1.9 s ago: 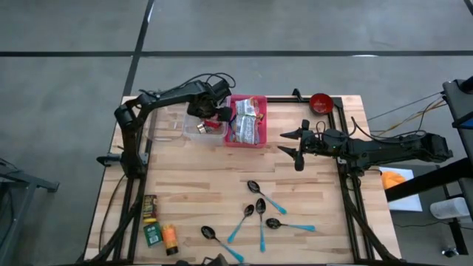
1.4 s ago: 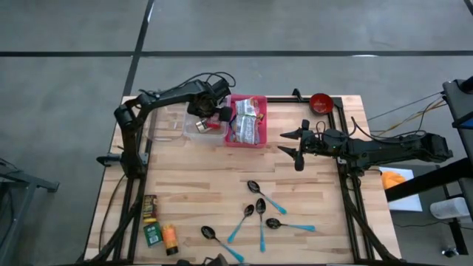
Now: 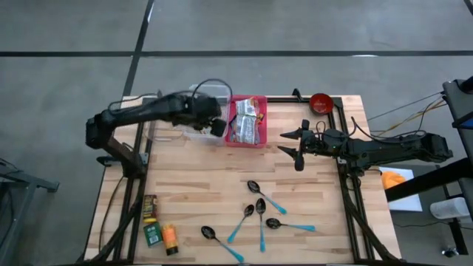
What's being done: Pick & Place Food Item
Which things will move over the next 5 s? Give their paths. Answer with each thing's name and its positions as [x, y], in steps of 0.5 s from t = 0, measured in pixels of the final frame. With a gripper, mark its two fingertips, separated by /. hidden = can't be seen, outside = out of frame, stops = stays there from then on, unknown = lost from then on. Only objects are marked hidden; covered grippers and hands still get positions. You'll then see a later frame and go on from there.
yellow-capped dark jar: [150, 208] [150, 208] [150, 208] [150, 208] [150, 208] [150, 208] [153, 210] [158, 213] stops
robot's left gripper: [200, 120]/[216, 126] [177, 158]/[197, 161] [152, 194]/[173, 191] [147, 203]/[167, 201] [143, 204]/[163, 203] [142, 205]/[162, 204] [150, 204]/[169, 202] [165, 200]/[182, 199] [162, 203]/[177, 211] [158, 204]/[172, 215] [160, 204]/[173, 213]

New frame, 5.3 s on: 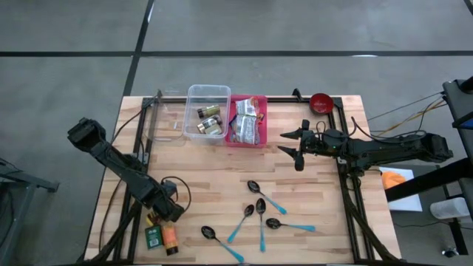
yellow-capped dark jar: [160, 214] [159, 215] [161, 213] [175, 197] [197, 175] hidden hidden [210, 122] [207, 118] [211, 119] [215, 121]
robot's left gripper: [161, 204]/[173, 213] [162, 205]/[171, 211] [164, 203]/[173, 209] [177, 191]/[186, 196] [199, 164]/[208, 168] [217, 135]/[227, 139] [210, 103]/[220, 105] [208, 104]/[217, 105] [205, 108]/[214, 107] [209, 108]/[219, 108] [209, 108]/[221, 108]

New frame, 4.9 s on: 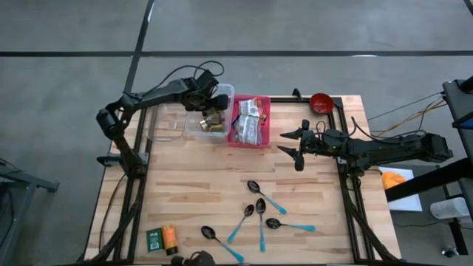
robot's left gripper: [210, 108]/[221, 108] [209, 108]/[223, 108] [212, 108]/[226, 112] [201, 144]/[215, 152] [186, 188]/[202, 193] [173, 226]/[192, 222] [164, 239]/[184, 237] [161, 250]/[180, 247] [160, 242]/[178, 239] [162, 240]/[180, 236] [168, 235]/[185, 231]

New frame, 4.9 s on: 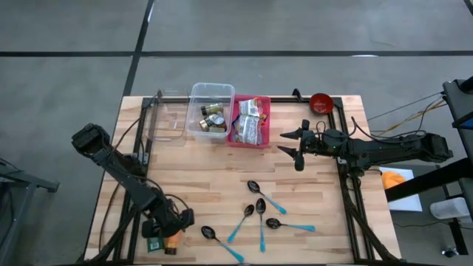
orange spice bottle: [172, 240] [173, 240] [174, 241] [174, 241] [174, 241] [174, 240] [176, 238] [183, 234] [190, 215] [195, 183] [198, 151]
robot's left gripper: [167, 237]/[184, 232] [169, 234]/[186, 234] [169, 232]/[185, 234] [169, 228]/[185, 231] [171, 230]/[183, 232] [172, 230]/[181, 232] [174, 228]/[182, 230] [180, 227]/[189, 227] [189, 210]/[197, 209] [199, 162]/[204, 162] [195, 137]/[201, 140]

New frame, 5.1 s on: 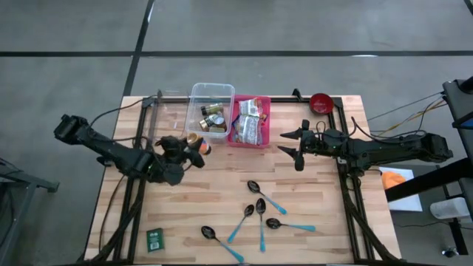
orange spice bottle: [199, 144] [204, 126] [206, 119] [209, 112] stops
robot's left gripper: [195, 134]/[202, 138] [201, 116]/[209, 120] [204, 97]/[211, 101] [210, 94]/[217, 98] [210, 97]/[217, 99] [206, 101]/[214, 103] [206, 101]/[214, 103] [205, 101]/[216, 104] [204, 100]/[216, 104] [209, 100]/[221, 107] [195, 133]/[209, 140]

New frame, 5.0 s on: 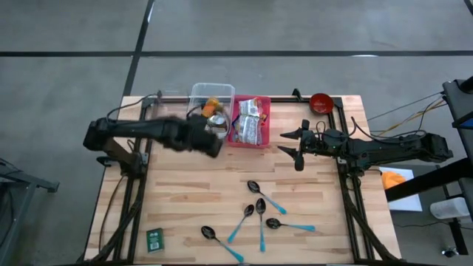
green box: [154, 240] [154, 240] [154, 240] [154, 240] [154, 240] [159, 234] hidden hidden hidden hidden [204, 165]
robot's left gripper: [195, 133]/[209, 140] [178, 176]/[194, 178] [163, 223]/[179, 222] [152, 240]/[168, 235] [157, 239]/[172, 234] [165, 231]/[179, 226] [179, 207]/[193, 207] [197, 173]/[208, 178] [209, 160]/[219, 167] [208, 161]/[218, 168] [202, 159]/[214, 166]

